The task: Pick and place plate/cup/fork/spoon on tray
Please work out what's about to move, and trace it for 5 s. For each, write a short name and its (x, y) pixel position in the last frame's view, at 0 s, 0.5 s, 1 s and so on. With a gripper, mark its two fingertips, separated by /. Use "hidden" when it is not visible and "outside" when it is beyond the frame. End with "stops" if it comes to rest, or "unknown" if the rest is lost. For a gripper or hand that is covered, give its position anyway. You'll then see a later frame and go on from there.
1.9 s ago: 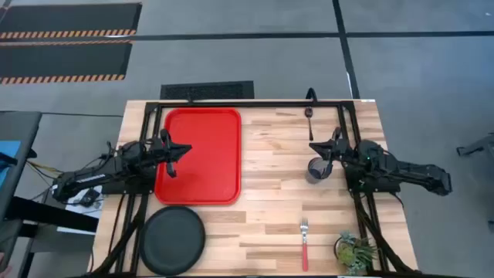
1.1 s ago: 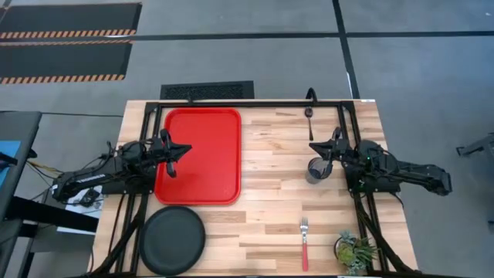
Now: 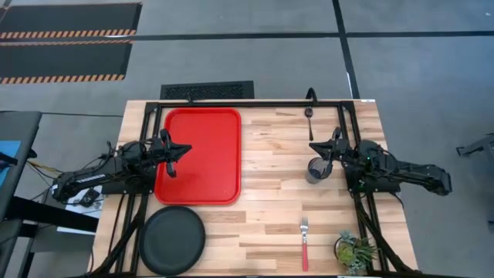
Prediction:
robot's right gripper: (309, 145)/(310, 143) (309, 145)/(310, 143) (309, 145)/(310, 143) (310, 145)/(311, 143) (318, 127)/(318, 127) (291, 126)/(291, 125) (265, 136)/(265, 136) (238, 138)/(239, 138) (236, 151)/(244, 150) stops

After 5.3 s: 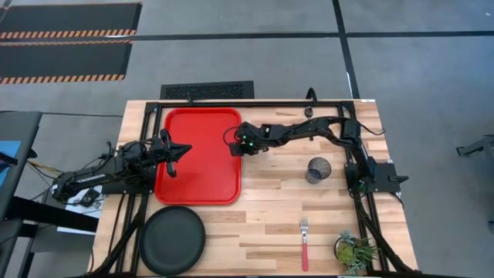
red tray: (200, 156) (200, 155) (204, 155) (209, 148) (224, 138) (235, 145) (239, 159) (239, 159) (240, 160) (245, 162) (247, 169)
robot's right gripper: (234, 153)/(241, 152) (237, 150)/(240, 150) (239, 138)/(241, 138) (241, 131)/(242, 131) (254, 112)/(255, 112) (262, 109)/(263, 108) (257, 124)/(257, 124) (261, 128)/(264, 124) (262, 133)/(265, 128) (265, 129)/(266, 128) (255, 131)/(255, 130)

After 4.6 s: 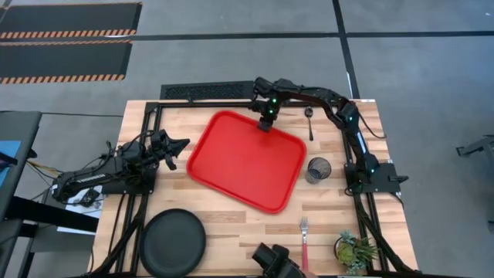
robot's left gripper: (190, 141)/(190, 141) (193, 143)/(193, 143) (193, 144)/(193, 144) (193, 144)/(193, 144) (193, 144)/(193, 144) (194, 144)/(194, 144) (193, 144)/(193, 144) (195, 152)/(195, 152) (198, 161)/(198, 161) (194, 148)/(194, 148) (192, 156)/(192, 156)
robot's right gripper: (263, 128)/(264, 126) (253, 133)/(253, 131) (246, 128)/(246, 127) (248, 128)/(248, 126) (248, 129)/(248, 127) (246, 131)/(245, 127) (244, 120)/(244, 116) (241, 137)/(241, 137) (264, 151)/(264, 151) (278, 134)/(278, 134) (276, 134)/(276, 134)

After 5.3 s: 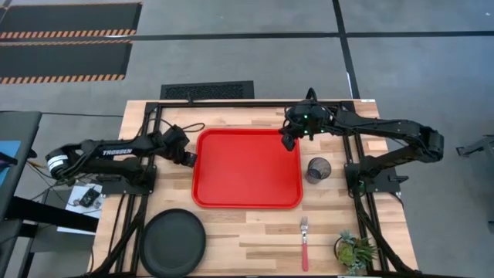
translucent grey cup: (318, 170) (318, 170) (318, 170) (318, 170) (318, 170) (318, 170) (321, 167) (304, 162) (279, 155) (262, 152) (257, 151)
robot's left gripper: (195, 162)/(195, 162) (195, 172)/(195, 172) (193, 164)/(193, 164) (193, 156)/(193, 156) (193, 155)/(193, 155) (192, 152)/(192, 152) (192, 151)/(192, 151) (195, 152)/(195, 152) (196, 149)/(196, 149) stops
robot's right gripper: (278, 132)/(278, 131) (278, 132)/(278, 132) (301, 151)/(301, 150) (322, 181)/(324, 176) (319, 184)/(321, 175) (318, 182)/(319, 178) (326, 175)/(326, 174) (310, 164)/(311, 163) (280, 159)/(280, 159) (266, 158)/(266, 157) (262, 159)/(261, 157)

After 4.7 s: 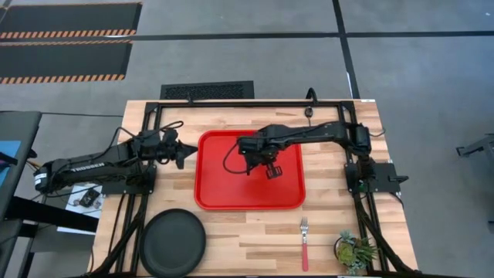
translucent grey cup: (258, 152) (257, 150) (256, 150) (256, 150) (256, 150) (256, 150) (256, 150) (249, 146) (225, 141) (211, 138) (208, 136)
robot's left gripper: (198, 148)/(198, 148) (198, 148)/(198, 148) (204, 149)/(204, 149) (227, 147)/(227, 147) (250, 152)/(251, 154) (255, 151)/(255, 158) (253, 153)/(253, 160) (251, 157)/(251, 157) (229, 144)/(229, 145) (215, 142)/(215, 142) (216, 137)/(216, 137)
robot's right gripper: (265, 159)/(265, 158) (258, 159)/(257, 155) (260, 142)/(260, 140) (272, 140)/(272, 140) (282, 135)/(282, 135) (283, 135)/(283, 135) (282, 134)/(283, 134) (282, 134)/(282, 133) (282, 134)/(282, 134) (280, 136)/(281, 135) (278, 139)/(278, 138)

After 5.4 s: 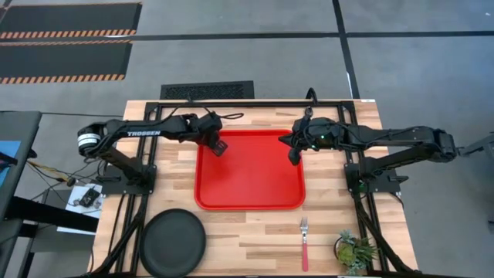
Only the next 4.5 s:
robot's left gripper: (217, 139)/(217, 139) (217, 136)/(220, 139) (216, 128)/(217, 130) (203, 139)/(203, 139) (201, 145)/(201, 145) stops
robot's right gripper: (278, 139)/(278, 138) (278, 139)/(278, 138) (280, 150)/(280, 150) (289, 192)/(289, 192) (299, 236)/(300, 236) (306, 242)/(308, 242) (300, 241)/(308, 240) (298, 242)/(305, 242) (301, 242)/(303, 242) (301, 236)/(302, 236)

